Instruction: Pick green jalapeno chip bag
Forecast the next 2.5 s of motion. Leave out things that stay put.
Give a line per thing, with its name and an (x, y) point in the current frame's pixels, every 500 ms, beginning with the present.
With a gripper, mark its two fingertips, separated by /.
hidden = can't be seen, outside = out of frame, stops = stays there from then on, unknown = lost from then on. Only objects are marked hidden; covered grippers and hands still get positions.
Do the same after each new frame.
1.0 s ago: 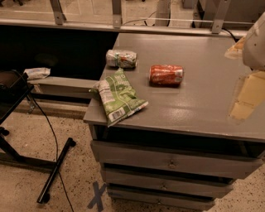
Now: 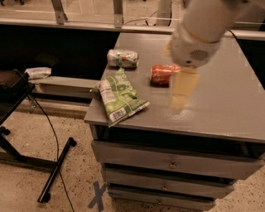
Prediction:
green jalapeno chip bag: (118, 97) (118, 97) (118, 97) (118, 96) (120, 93) (122, 91)
robot gripper with yellow fingers: (177, 111)/(164, 54) (138, 110)/(125, 60) (110, 113)/(98, 70) (103, 107)/(98, 83) (105, 98)/(104, 86) (107, 92)/(106, 85)

